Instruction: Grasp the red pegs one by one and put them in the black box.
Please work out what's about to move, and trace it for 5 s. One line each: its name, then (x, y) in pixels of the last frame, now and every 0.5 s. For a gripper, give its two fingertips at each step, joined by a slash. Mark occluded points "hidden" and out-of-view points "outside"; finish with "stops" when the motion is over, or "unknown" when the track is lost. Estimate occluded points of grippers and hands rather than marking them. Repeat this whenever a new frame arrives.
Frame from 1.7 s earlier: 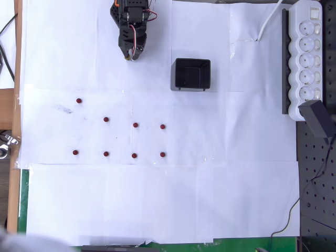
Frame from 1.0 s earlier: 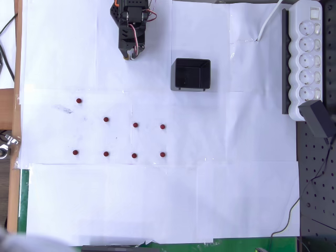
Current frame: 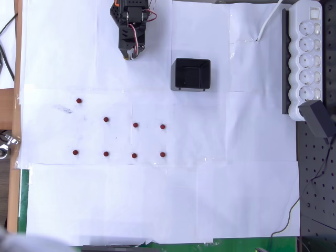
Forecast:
red peg: (163, 127) (163, 127) (163, 127) (163, 127) (163, 127) (163, 127) (163, 127) (163, 127) (164, 127) (165, 124) (177, 102)
black robot gripper: (127, 58)/(132, 58) (129, 64)/(134, 63) (133, 73)/(140, 72) (140, 88)/(148, 87) (147, 103)/(157, 101) (153, 115)/(165, 111) (156, 122)/(169, 118) (159, 127)/(172, 124) (161, 128)/(170, 125) (162, 125)/(169, 123) (173, 103)/(180, 101)

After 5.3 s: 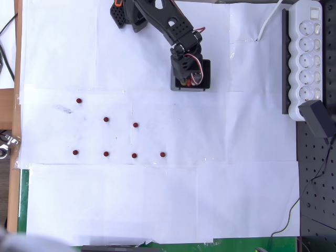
red peg: (188, 83) (196, 76) (192, 82) stops
red peg: (135, 125) (135, 125) (135, 125) (135, 125) (135, 125) (135, 125) (135, 125) (135, 125) (132, 124) (156, 104) (193, 77)
black robot gripper: (184, 83)/(192, 82) (192, 77)/(199, 75) (183, 87)/(206, 83) (142, 100)/(161, 98) (130, 109)/(148, 110) (128, 119)/(146, 120) (128, 124)/(144, 125) (128, 124)/(138, 124) (129, 123)/(135, 123) (153, 104)/(160, 103) (188, 77)/(196, 77)

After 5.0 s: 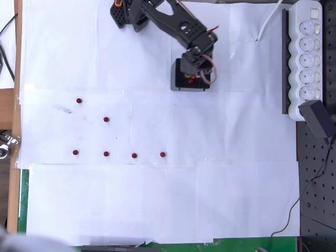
red peg: (193, 77) (193, 82) (194, 87) stops
red peg: (106, 119) (106, 119) (106, 119) (106, 119) (106, 119) (106, 119) (106, 119) (106, 119) (111, 115) (150, 95) (197, 76)
black robot gripper: (188, 77)/(196, 77) (186, 78)/(201, 80) (173, 83)/(194, 85) (128, 99)/(143, 100) (114, 108)/(127, 111) (107, 110)/(120, 114) (103, 115)/(116, 119) (101, 118)/(112, 121) (108, 114)/(115, 117) (146, 94)/(154, 95) (192, 74)/(202, 75)

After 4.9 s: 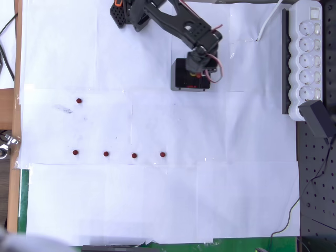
red peg: (198, 75) (192, 81) stops
red peg: (79, 100) (79, 100) (79, 100) (79, 100) (79, 100) (79, 100) (84, 98) (91, 95) (125, 91) (179, 82) (191, 79)
black robot gripper: (194, 75)/(202, 75) (185, 74)/(200, 76) (145, 80)/(164, 84) (102, 85)/(119, 92) (86, 86)/(99, 95) (79, 95)/(90, 103) (82, 95)/(92, 101) (89, 93)/(96, 97) (122, 91)/(129, 92) (175, 81)/(182, 82) (187, 77)/(200, 79)

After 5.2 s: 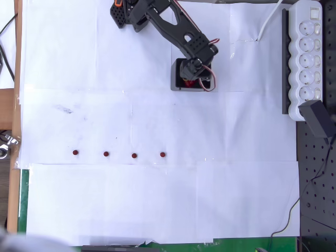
red peg: (163, 154) (163, 154) (163, 154) (163, 154) (163, 154) (163, 154) (163, 154) (162, 155) (161, 150) (167, 128) (179, 96)
black robot gripper: (185, 79)/(201, 80) (165, 103)/(183, 104) (144, 128)/(166, 128) (148, 137)/(168, 135) (152, 147)/(171, 144) (154, 154)/(172, 151) (155, 156)/(170, 154) (155, 156)/(167, 154) (156, 150)/(165, 149) (164, 127)/(171, 127) (175, 94)/(183, 95)

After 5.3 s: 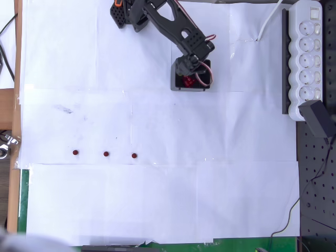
red peg: (134, 155) (134, 155) (134, 155) (134, 155) (134, 155) (134, 155) (134, 155) (134, 155) (134, 155) (133, 151) (133, 149)
black robot gripper: (182, 75)/(190, 76) (180, 83)/(199, 84) (147, 108)/(167, 109) (138, 126)/(156, 127) (132, 139)/(149, 140) (128, 148)/(145, 148) (125, 155)/(143, 155) (125, 155)/(142, 156) (126, 155)/(141, 156) (128, 150)/(138, 151) (129, 148)/(136, 149)

